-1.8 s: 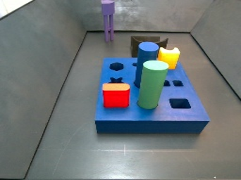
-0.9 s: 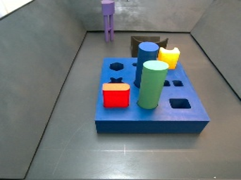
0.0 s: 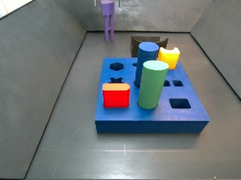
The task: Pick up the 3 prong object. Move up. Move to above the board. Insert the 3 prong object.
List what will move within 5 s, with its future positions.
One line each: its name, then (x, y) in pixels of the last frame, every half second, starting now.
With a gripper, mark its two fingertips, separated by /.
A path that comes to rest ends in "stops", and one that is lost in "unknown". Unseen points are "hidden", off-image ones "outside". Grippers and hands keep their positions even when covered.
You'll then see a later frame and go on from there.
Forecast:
purple three-prong object: (108, 20) (107, 20) (106, 19) (106, 17) (107, 9) (110, 3) (113, 1) (112, 2) (111, 4) (109, 6) (109, 8)
gripper: (119, 8)/(98, 7) (114, 10)/(102, 10) (112, 9)/(103, 9) (111, 7)/(101, 6) outside outside outside outside outside outside outside

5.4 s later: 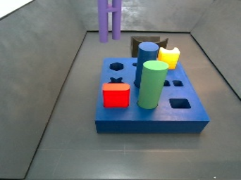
purple three-prong object: (110, 10) (118, 16) (130, 18) (133, 20) (135, 24) (139, 30) (144, 34) (146, 36) (145, 36) (145, 35) (146, 31)
gripper: outside outside outside outside (144, 1)/(133, 2) (151, 13)/(140, 16) (157, 17)/(147, 20) (156, 17)/(146, 20) (156, 20)/(147, 22) (154, 19)/(144, 21) (156, 13)/(146, 15)

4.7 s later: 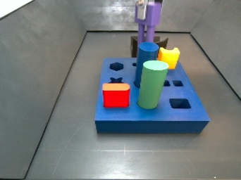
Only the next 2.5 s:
purple three-prong object: (146, 33) (146, 30) (142, 32) (142, 36) (143, 38) (143, 39)
gripper: (155, 16)/(146, 18) (155, 13)/(145, 16) (152, 15)/(142, 17) (152, 20)/(142, 22) (153, 20)/(142, 23) (155, 31)/(142, 33)

